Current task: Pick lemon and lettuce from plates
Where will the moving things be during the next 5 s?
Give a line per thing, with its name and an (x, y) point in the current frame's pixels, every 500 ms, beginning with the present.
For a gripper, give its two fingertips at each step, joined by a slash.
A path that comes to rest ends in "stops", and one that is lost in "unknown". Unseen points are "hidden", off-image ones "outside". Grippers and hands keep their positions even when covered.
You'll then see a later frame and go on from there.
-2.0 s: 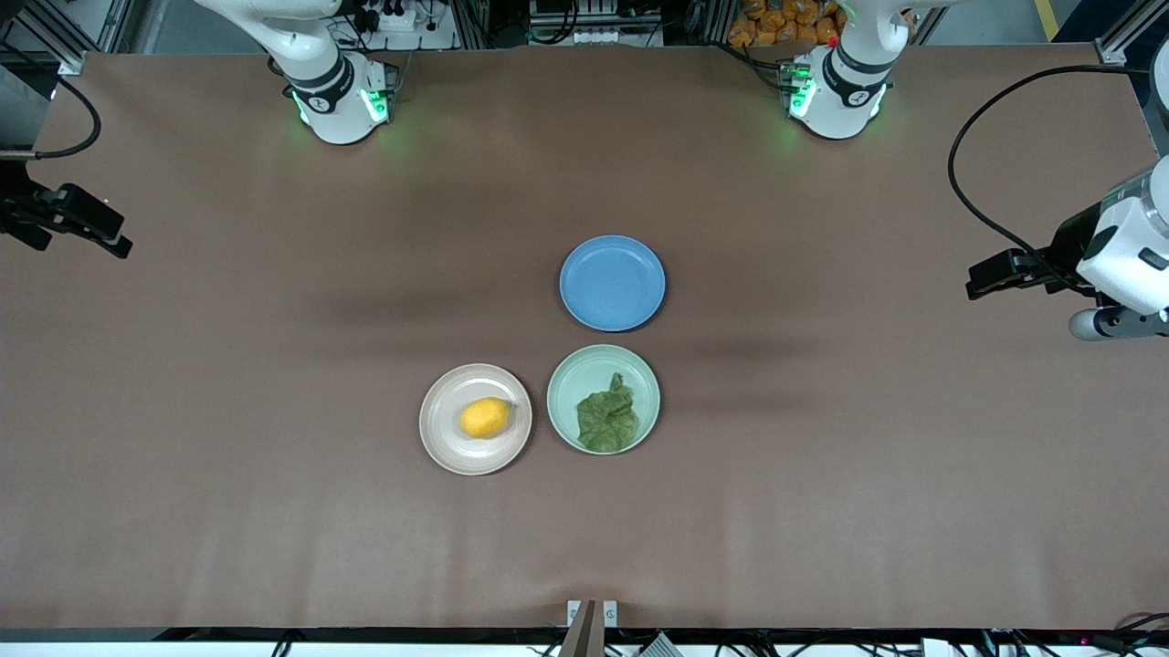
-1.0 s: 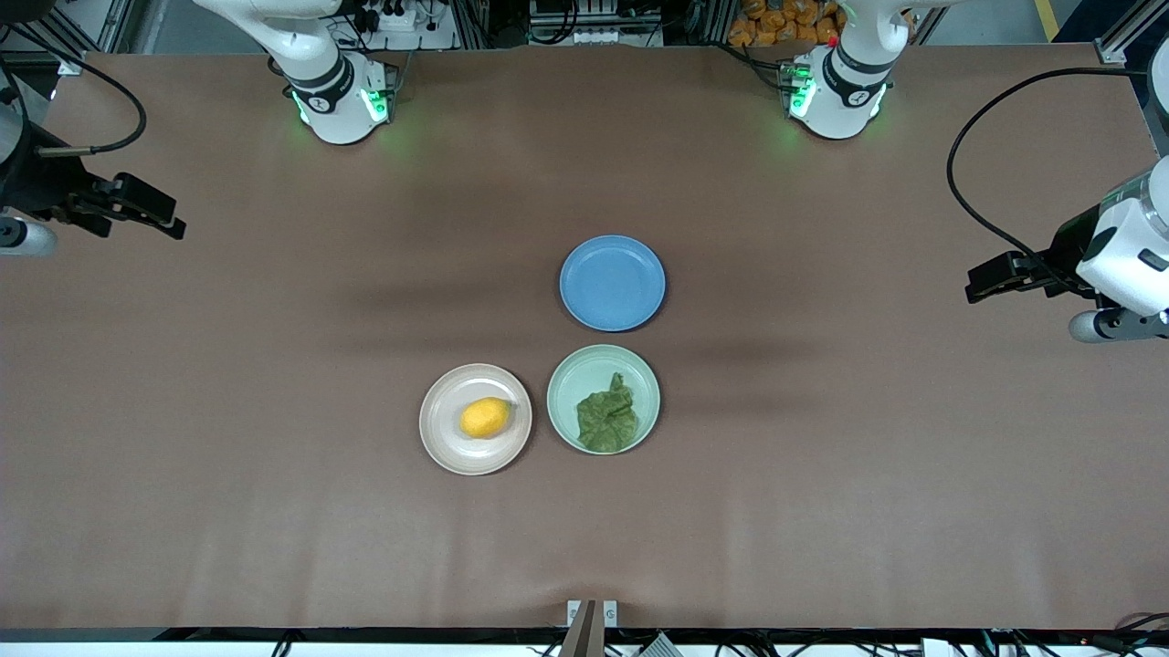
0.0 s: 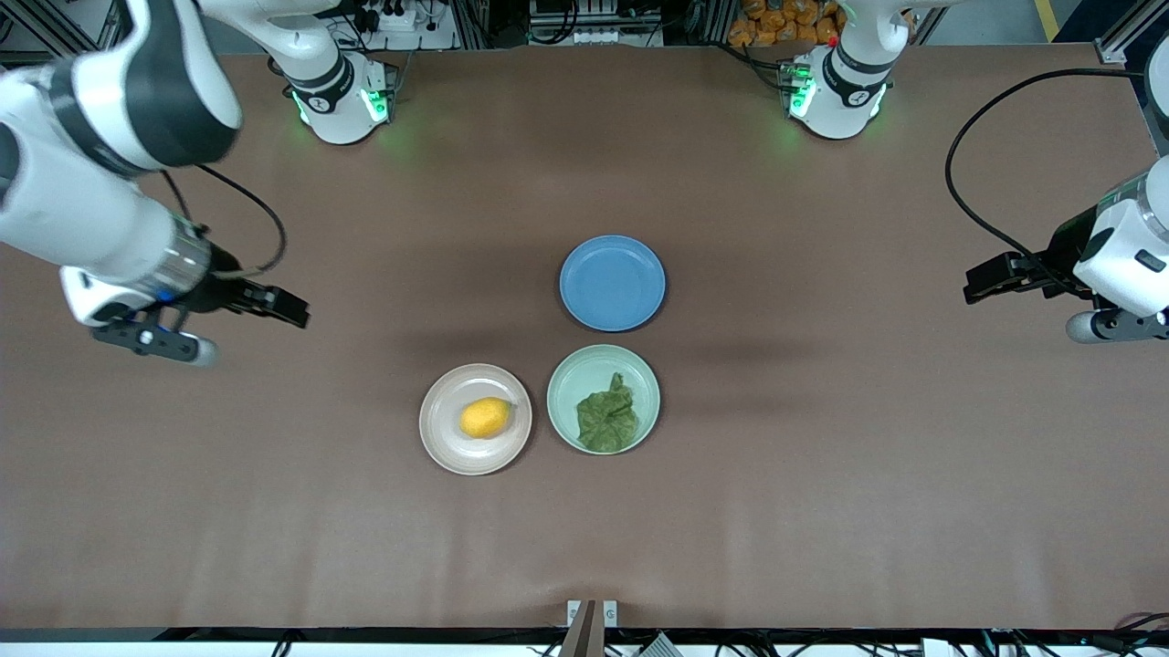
yellow lemon: (486, 418) (486, 418) (486, 418) (486, 418) (486, 418) (486, 418) (486, 418) (482, 419) (469, 421) (456, 423) (410, 415)
robot's left gripper: (969, 298)/(1040, 292) (964, 298)/(1035, 292) (945, 300)/(1016, 296) (891, 305)/(960, 307) (840, 316)/(907, 323) (762, 342)/(823, 353) (681, 369)/(737, 375) (625, 388)/(677, 392) (604, 405)/(654, 407) (592, 417)/(640, 414) (589, 418)/(636, 415)
robot's right gripper: (245, 307)/(304, 321) (300, 344)/(353, 362) (350, 357)/(393, 388) (383, 384)/(417, 423) (413, 390)/(439, 434) (449, 390)/(476, 432) (468, 395)/(495, 434) (465, 401)/(493, 435) (458, 415)/(482, 438) (439, 419)/(464, 443) (392, 414)/(422, 437)

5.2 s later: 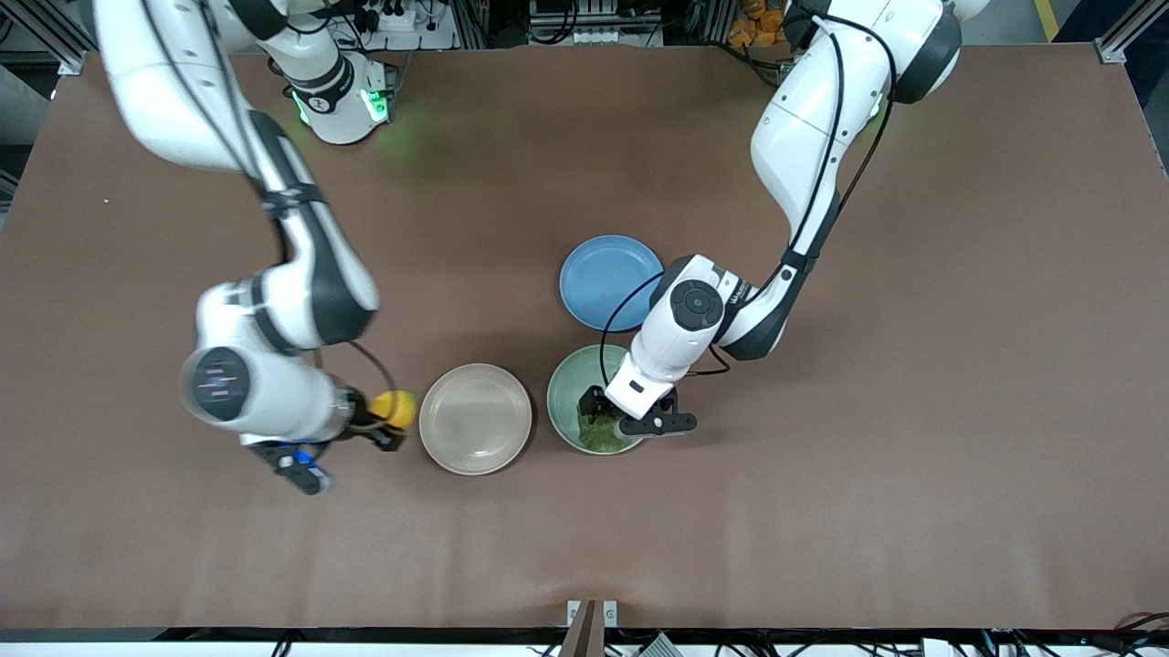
yellow lemon: (391, 411) (332, 392) (315, 375) (308, 364) (290, 366) (267, 368) (266, 371) stops
green lettuce leaf: (606, 416) (606, 416) (601, 418) (603, 416) (608, 416) (613, 416) hidden hidden hidden (708, 378) (751, 371)
robot's left gripper: (589, 419)/(636, 415) (585, 420)/(631, 416) (589, 421)/(623, 418) (602, 423)/(613, 422) (608, 424)/(609, 424) (614, 423)/(616, 422) (628, 413)/(629, 413) (647, 405)/(648, 405) (672, 395)/(674, 395) (700, 386)/(702, 386) (742, 376)/(744, 377)
robot's right gripper: (365, 412)/(395, 434) (310, 398)/(343, 415) (293, 382)/(326, 397) (287, 370)/(321, 382) (272, 377)/(305, 385) (245, 375)/(278, 381) (228, 371)/(269, 380) (218, 370)/(262, 381) (171, 352)/(216, 366) (151, 320)/(202, 334) (103, 288)/(162, 303)

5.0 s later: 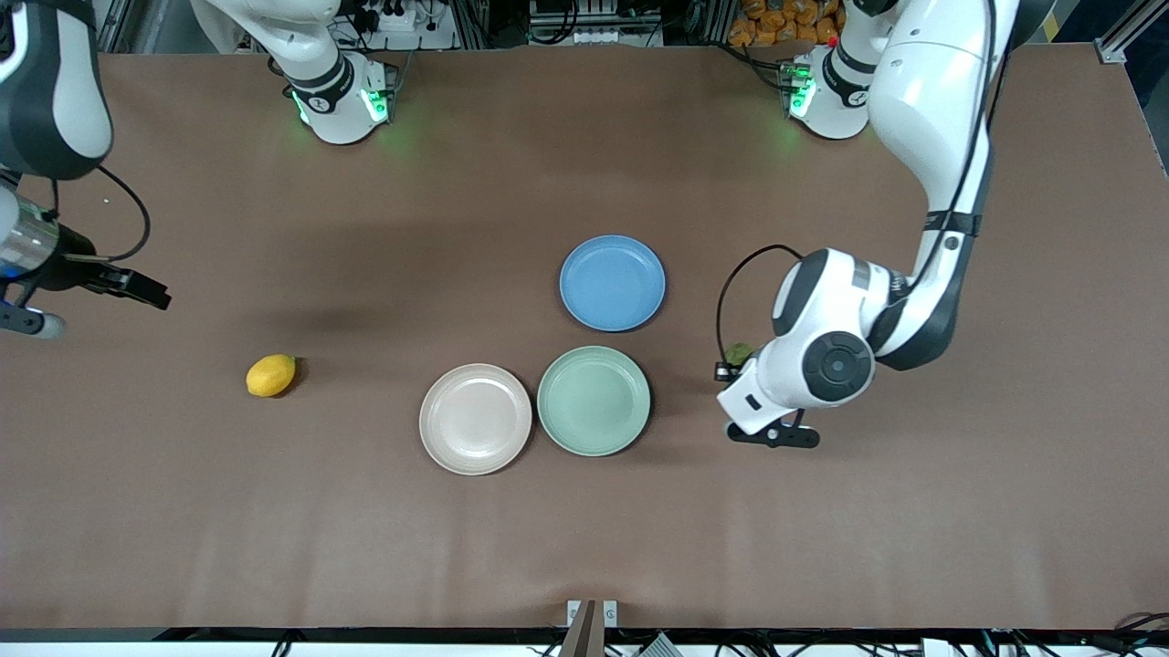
green lettuce leaf: (747, 370) (803, 374) (828, 378) (837, 385) stops
robot's left gripper: (739, 378)/(741, 378) (802, 379)/(803, 380) (828, 380)/(830, 381) (835, 389)/(842, 390) (826, 388)/(856, 394) (825, 392)/(879, 403) (868, 396)/(926, 404) (879, 396)/(940, 403) (880, 399)/(938, 401) (850, 402)/(910, 394) (859, 400)/(921, 391)
robot's right gripper: (106, 289)/(165, 303) (79, 289)/(143, 302) (81, 277)/(144, 287) (53, 249)/(121, 259) (50, 249)/(119, 258) (32, 247)/(104, 256) (39, 237)/(115, 243) (51, 231)/(127, 233) (48, 231)/(122, 235) (44, 237)/(117, 242) (68, 239)/(142, 237)

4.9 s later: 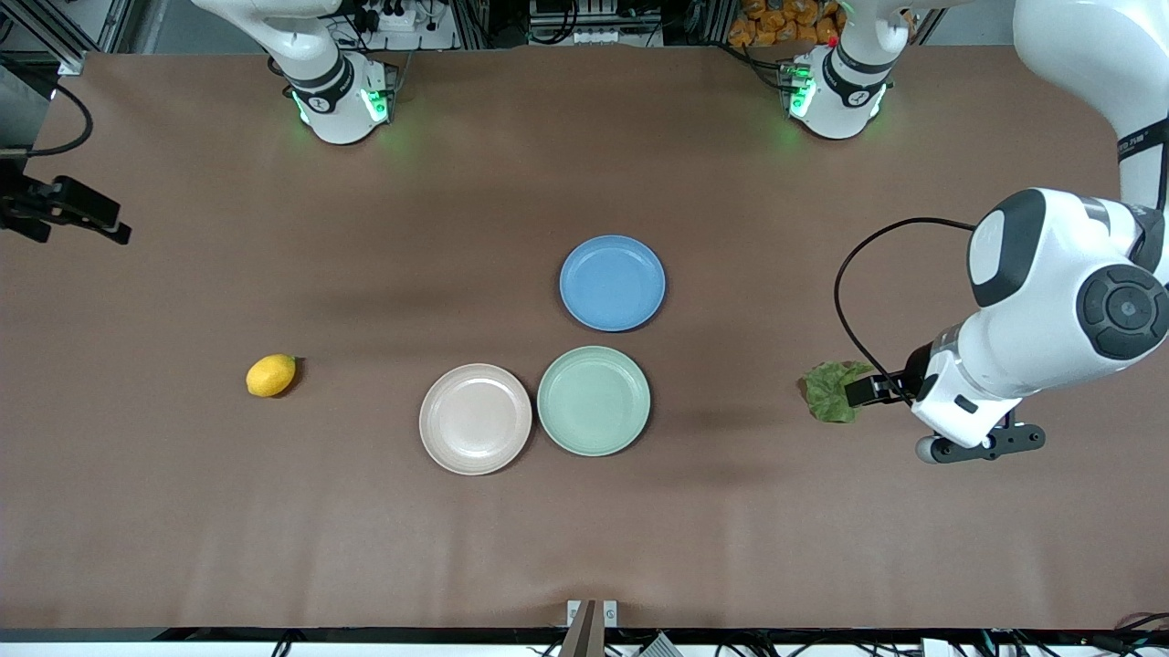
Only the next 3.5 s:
robot's left gripper: (854, 401)/(915, 391) (870, 389)/(935, 383) (876, 346)/(944, 343) (907, 316)/(977, 314) (936, 290)/(1009, 292) (951, 258)/(1027, 260) (970, 234)/(1049, 235) (975, 232)/(1053, 232)
robot's right gripper: (54, 236)/(128, 237) (72, 250)/(147, 249) (63, 253)/(139, 251) (59, 255)/(136, 253) (49, 253)/(124, 250) (39, 246)/(119, 246) stops

